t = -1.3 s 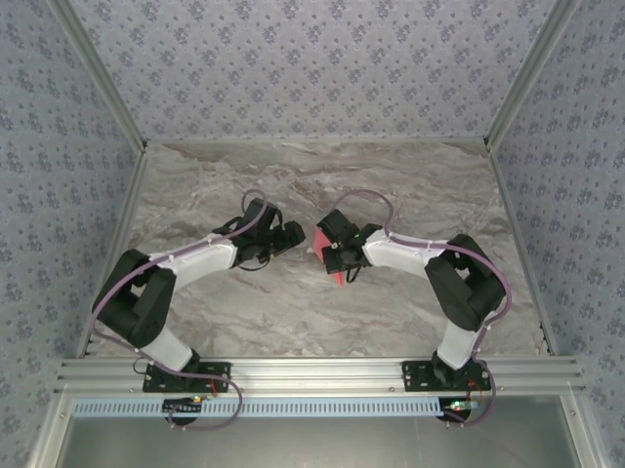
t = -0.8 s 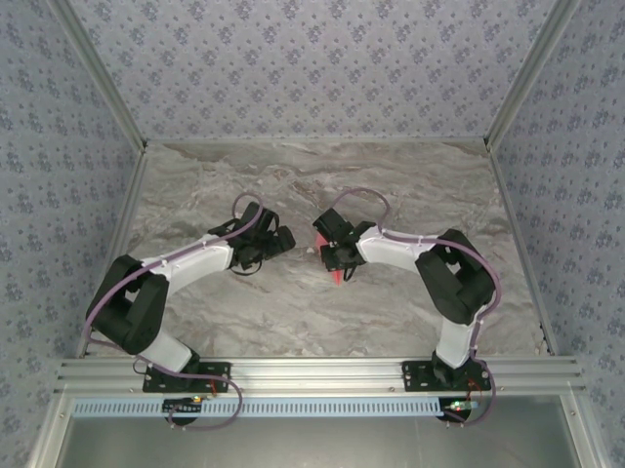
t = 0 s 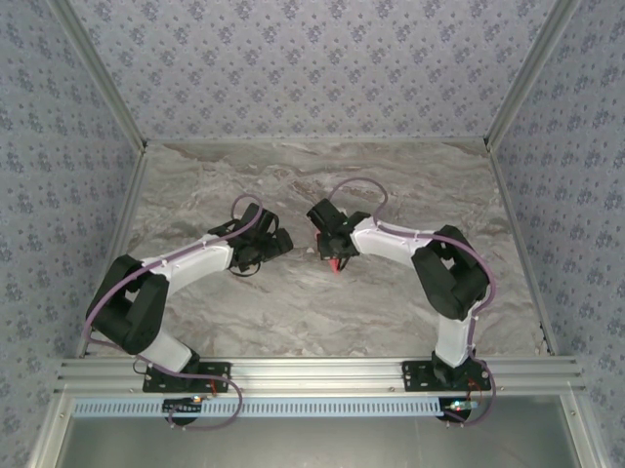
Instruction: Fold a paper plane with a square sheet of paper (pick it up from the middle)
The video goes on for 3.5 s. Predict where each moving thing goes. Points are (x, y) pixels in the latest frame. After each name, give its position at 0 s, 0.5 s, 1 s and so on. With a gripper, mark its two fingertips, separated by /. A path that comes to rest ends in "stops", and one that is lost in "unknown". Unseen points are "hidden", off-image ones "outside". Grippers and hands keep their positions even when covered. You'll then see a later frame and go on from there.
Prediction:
pink paper plane: (331, 247) (329, 244) (334, 237) (335, 224) (337, 212) (338, 202) stops
robot's left gripper: (254, 259)/(284, 245) (254, 259)/(284, 245) (250, 261)/(280, 247) (243, 260)/(274, 246) (237, 258)/(268, 244) (189, 216)/(221, 198) (155, 243)/(189, 229) (162, 240)/(196, 231)
robot's right gripper: (332, 250)/(335, 249) (332, 250)/(335, 249) (335, 240)/(337, 240) (337, 215)/(340, 215) (335, 214)/(342, 214) (345, 164)/(375, 169) (431, 213)/(465, 225) (427, 221)/(462, 228)

